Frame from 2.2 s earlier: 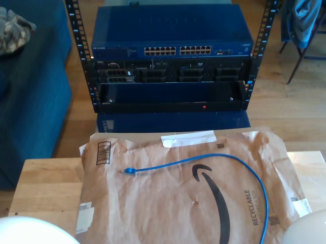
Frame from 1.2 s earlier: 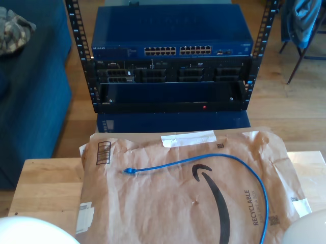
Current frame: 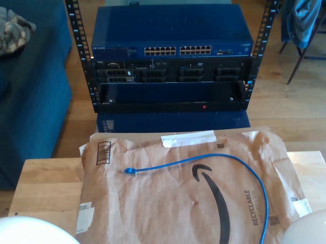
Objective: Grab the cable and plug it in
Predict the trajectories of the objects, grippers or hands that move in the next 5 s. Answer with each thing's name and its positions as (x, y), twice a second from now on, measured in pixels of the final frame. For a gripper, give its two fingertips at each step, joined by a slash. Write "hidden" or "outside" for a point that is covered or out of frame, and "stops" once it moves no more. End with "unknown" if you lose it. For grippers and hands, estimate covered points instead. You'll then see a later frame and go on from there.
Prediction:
robot's left gripper: outside outside outside outside outside outside/(4, 157) (33, 162)/(44, 127) (48, 162)/(56, 131) (75, 184)/(79, 156) (75, 187)/(79, 158) (76, 190)/(80, 161)
robot's right gripper: outside outside outside outside outside (314, 113)/(319, 142) (238, 91)/(241, 120) (172, 111)/(178, 139) (144, 129)/(151, 156) (149, 148)/(153, 175) (147, 152)/(147, 180)

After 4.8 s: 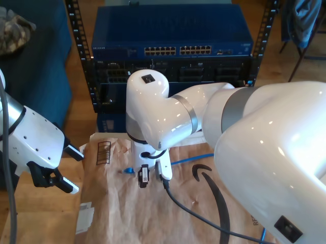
blue ethernet cable: (219, 178) (219, 178) (219, 178) (219, 178) (236, 172) (257, 164) (281, 161) (270, 155) (270, 158) (267, 154) (262, 145)
robot's left gripper: (75, 188)/(80, 160) (76, 190)/(80, 161) (76, 190)/(80, 161) (76, 190)/(80, 162) (76, 190)/(80, 161) (99, 163)/(104, 135) (140, 134)/(147, 106) (175, 97)/(184, 65) (215, 45)/(219, 11) (224, 47)/(231, 13) (224, 49)/(231, 15)
robot's right gripper: (143, 157)/(145, 184) (143, 151)/(142, 177) (140, 160)/(140, 179) (139, 165)/(138, 176) (143, 155)/(143, 159) (193, 123)/(192, 127) (248, 108)/(248, 111) (247, 89)/(247, 93) (250, 103)/(249, 107) (246, 94)/(245, 98) (246, 67)/(245, 71)

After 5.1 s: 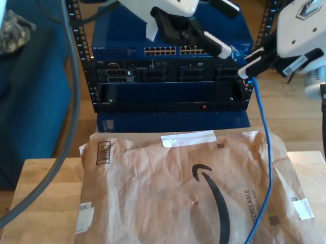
blue ethernet cable: (261, 143) (254, 139) (252, 139) (252, 139) (252, 139) (251, 139) (246, 139) (244, 140) (244, 142) (241, 144) (231, 137)
robot's left gripper: (223, 48)/(230, 14) (222, 49)/(229, 16) (224, 48)/(229, 25) (225, 49)/(228, 34) (225, 48)/(227, 34) (225, 46)/(228, 33) (225, 49)/(227, 37) (226, 47)/(228, 40) (224, 50)/(225, 46) (207, 56)/(208, 53) (188, 43)/(189, 42)
robot's right gripper: (246, 66)/(245, 71) (244, 57)/(244, 62) (244, 56)/(243, 61) (244, 56)/(243, 61) (243, 57)/(242, 62) (242, 58)/(242, 62) (242, 54)/(242, 58) (241, 53)/(241, 57) (249, 43)/(245, 71) (254, 24)/(254, 70) outside/(266, 49)

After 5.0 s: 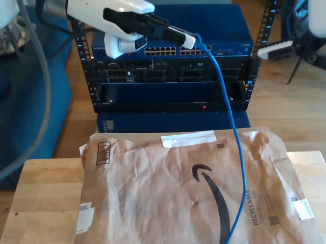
blue ethernet cable: (231, 137) (234, 130) (237, 123) (234, 122) (232, 122) (233, 122) (237, 121) (260, 115) (250, 122) (283, 139) (304, 158)
robot's left gripper: (188, 43)/(189, 42) (176, 21)/(178, 22) (168, 12)/(171, 13) (164, 16)/(168, 17) (164, 14)/(167, 15) (163, 15)/(167, 17) (164, 16)/(167, 18) (164, 17)/(168, 19) (148, 11)/(175, 23) (116, 65)/(117, 69) (9, 168)/(16, 150)
robot's right gripper: outside/(266, 49) outside/(230, 30) outside/(200, 46) outside/(194, 46) outside/(188, 33) (188, 5)/(184, 32) (185, 10)/(182, 27) (183, 16)/(182, 24) (182, 31)/(181, 37) (233, 60)/(232, 65) (265, 96)/(263, 100)

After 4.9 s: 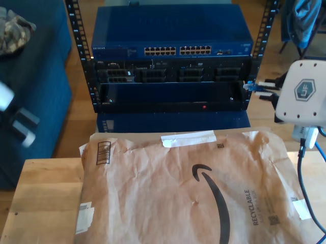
blue ethernet cable: (303, 155) (306, 169) (308, 178) (309, 182) (309, 184) (308, 185) (304, 180) (293, 171) (269, 164) (260, 161) (252, 157)
robot's left gripper: (31, 137)/(35, 124) outside outside outside outside outside stops
robot's right gripper: (265, 89)/(263, 94) (263, 111)/(262, 116) (263, 126)/(262, 130) (264, 130)/(263, 134) (264, 134)/(263, 138) (263, 134)/(262, 138) (260, 131)/(259, 135) (249, 114)/(248, 118) (219, 111)/(218, 114) (215, 95)/(214, 98) (195, 101)/(195, 105)

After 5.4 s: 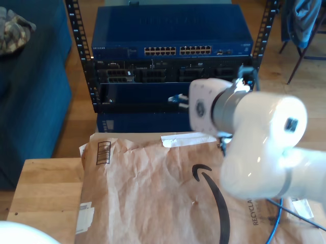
blue ethernet cable: (244, 155) (244, 152) (244, 149) (244, 145) (246, 144) (248, 142) (248, 139) (250, 136) (249, 133) (248, 131) (247, 130)
robot's right gripper: (185, 98)/(185, 102) (193, 98)/(193, 101) (193, 96)/(194, 99) (184, 80)/(184, 83) (186, 68)/(186, 71) (203, 67)/(203, 70) (211, 66)/(211, 68) (216, 63)/(216, 65) (215, 60)/(215, 63) (212, 59)/(212, 62) (210, 57)/(210, 59)

